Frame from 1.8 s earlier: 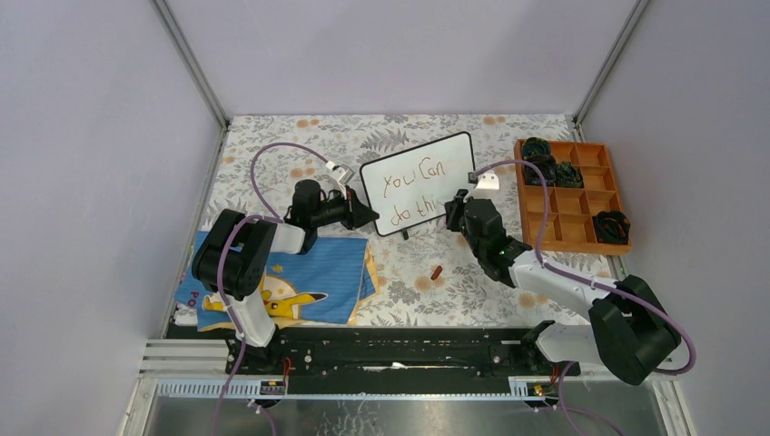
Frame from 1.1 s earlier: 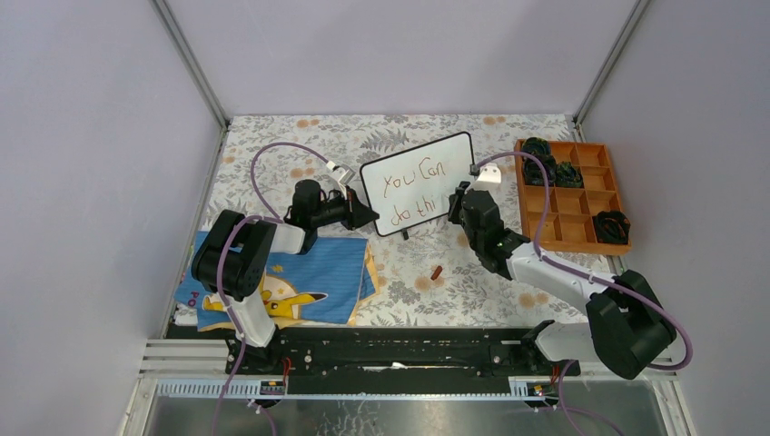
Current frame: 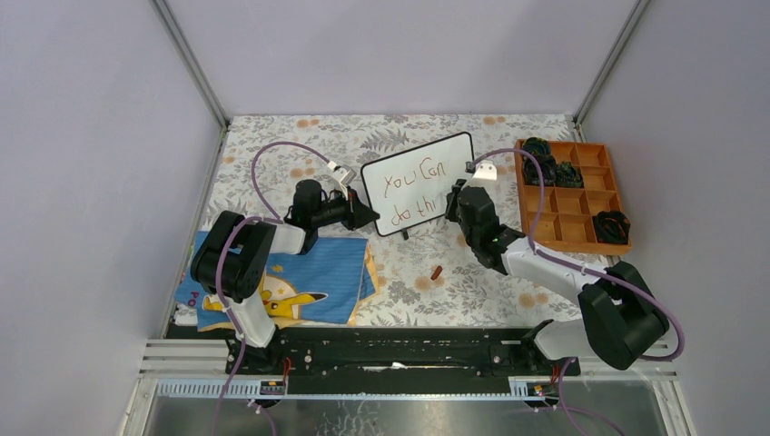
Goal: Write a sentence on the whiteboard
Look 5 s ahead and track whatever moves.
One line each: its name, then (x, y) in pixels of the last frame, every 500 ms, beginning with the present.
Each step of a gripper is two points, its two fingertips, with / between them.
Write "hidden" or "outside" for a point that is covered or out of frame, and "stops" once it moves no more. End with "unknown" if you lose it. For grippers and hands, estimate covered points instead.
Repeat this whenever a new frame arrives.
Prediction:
robot's right gripper: (451, 195)/(453, 195) (447, 197)/(449, 197) (446, 198)/(449, 198) (451, 203)/(453, 203) (451, 204)/(453, 204) (447, 208)/(449, 208) (450, 209)/(452, 209) (473, 214)/(476, 214) (472, 206)/(474, 206) (466, 210)/(468, 210) (463, 208)/(465, 209)

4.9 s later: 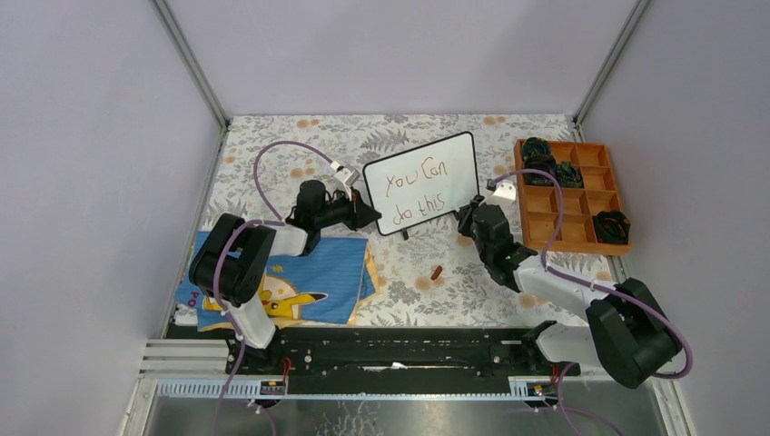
robot's left gripper: (378, 210)/(379, 211) (378, 210)/(379, 211) (378, 210)/(379, 211) (378, 210)/(379, 211) (378, 210)/(379, 210) (378, 210)/(379, 210) (367, 202)/(378, 208) (323, 173)/(351, 178) (329, 177)/(349, 174) (389, 242)/(417, 255) (417, 268)/(439, 281)
robot's right gripper: (463, 210)/(465, 210) (464, 209)/(466, 209) (463, 205)/(465, 205) (462, 204)/(464, 205) (463, 205)/(466, 206) (477, 212)/(479, 213) (485, 230)/(487, 231) (488, 235)/(490, 235) (498, 234)/(500, 234) (503, 234)/(505, 234) (511, 234)/(512, 234)

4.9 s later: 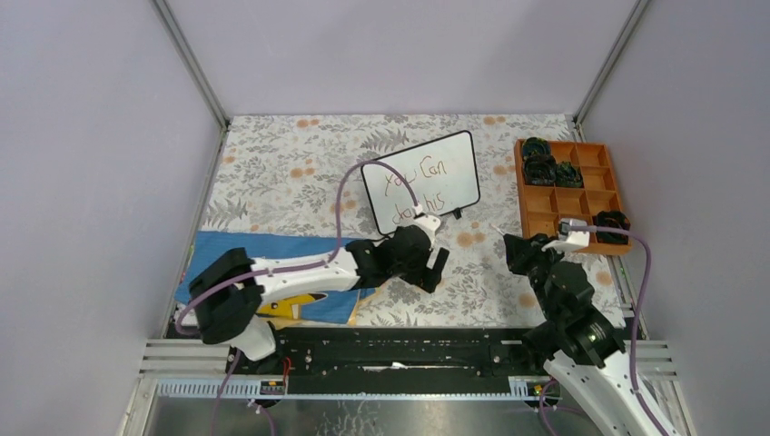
white marker: (505, 236) (509, 235) (510, 235) (510, 235) (510, 235) (510, 235) (510, 235) (510, 235) (502, 220) (477, 179) (409, 179)
red marker cap: hidden hidden hidden hidden hidden hidden hidden hidden hidden (374, 178) (352, 157)
robot's left gripper: (413, 264)/(439, 279) (428, 269)/(445, 280) (428, 264)/(438, 272) (431, 268)/(435, 270) (412, 278)/(417, 280) (408, 280)/(418, 285) (412, 276)/(421, 281) (415, 278)/(417, 279) (410, 275)/(411, 276) (385, 190)/(387, 190) (351, 150)/(351, 150)
robot's right gripper: (507, 235)/(509, 235) (511, 234)/(513, 234) (513, 234)/(515, 234) (513, 234)/(515, 235) (514, 234)/(516, 235) (514, 234)/(516, 235) (514, 234)/(516, 235) (514, 234)/(516, 235) (512, 235)/(514, 235) (491, 187)/(493, 187) (408, 180)/(410, 178)

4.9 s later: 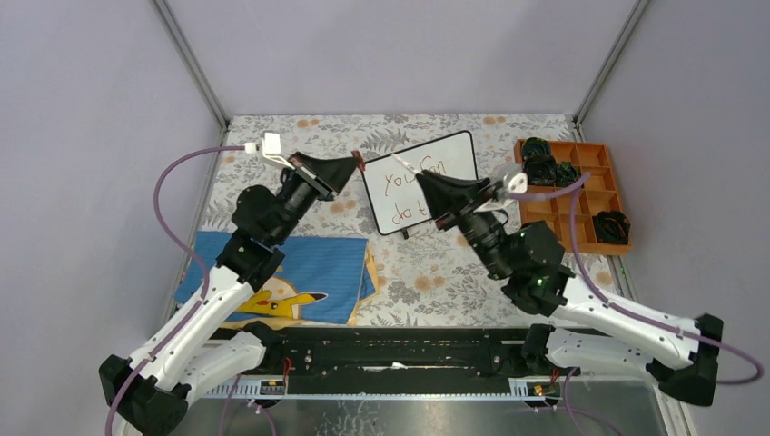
white marker: (416, 172) (367, 219) (373, 203) (363, 200) (356, 199) (352, 198) (351, 198) (351, 197) (349, 195) (345, 193) (344, 190)
red marker cap: (359, 160) (315, 140) (310, 149) (312, 152) (313, 155) (313, 156) (314, 158) (313, 159) (314, 160) (314, 159) (318, 152)
robot's left gripper: (357, 157)/(358, 156) (313, 136)/(312, 136) (308, 145)/(308, 145) (311, 149)/(310, 149) (311, 150)/(310, 150) (311, 151)/(310, 151) (312, 153)/(311, 153) (311, 154)/(310, 154) (312, 155)/(311, 155) (313, 156)/(312, 156) (317, 149)/(316, 149)
robot's right gripper: (419, 172)/(421, 171) (366, 220)/(369, 217) (373, 203)/(375, 201) (365, 197)/(368, 195) (356, 201)/(358, 199) (354, 200)/(356, 198) (352, 199)/(355, 197) (353, 198)/(355, 196) (351, 198)/(353, 196) (348, 196)/(351, 194) (342, 189)/(346, 187)

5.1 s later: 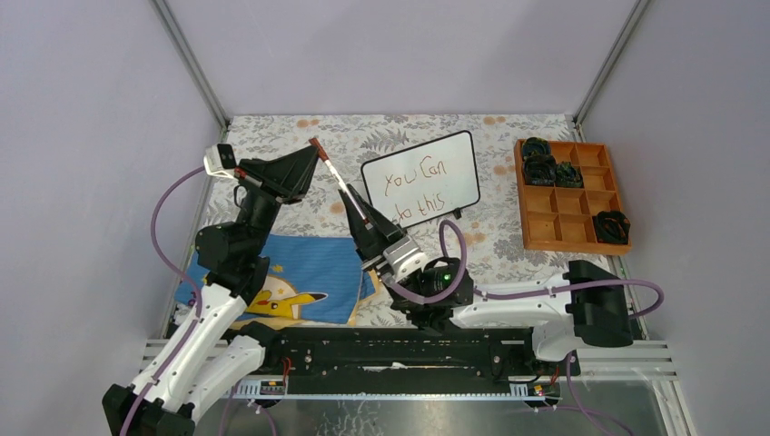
robot's right gripper: (342, 188)/(345, 186) (337, 184)/(341, 182) (332, 180)/(336, 178) (330, 177)/(333, 176) (330, 178)/(333, 177) (329, 179)/(332, 177) (334, 182)/(338, 180) (349, 183)/(353, 181) stops

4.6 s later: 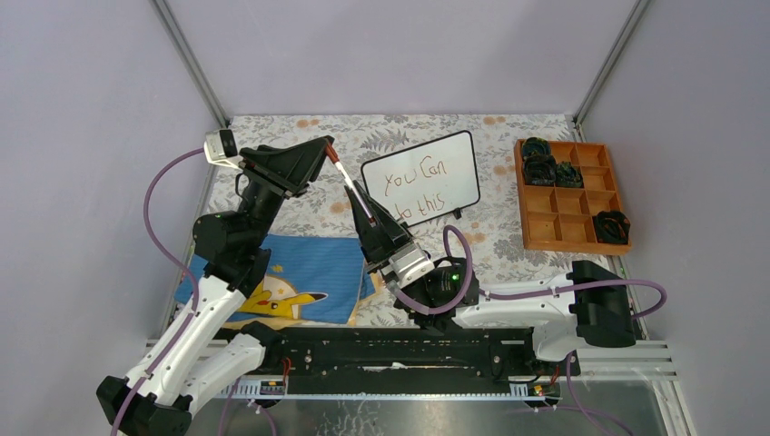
robot's left gripper: (331, 136)/(325, 137) (332, 138)/(329, 138) (332, 139)/(330, 139) (331, 142)/(330, 142) (333, 143)/(331, 143) (337, 143)/(335, 143) (343, 154)/(338, 154) (357, 168)/(351, 172) (353, 165)/(350, 167) stops
robot's right gripper: (348, 184)/(352, 182) (348, 184)/(352, 182) (348, 184)/(352, 182) (347, 185)/(350, 183) (345, 185)/(348, 183) (344, 181)/(347, 180) (344, 182)/(347, 180) (355, 182)/(358, 180) (355, 186)/(358, 184) (355, 188)/(357, 186) (365, 216)/(391, 189)

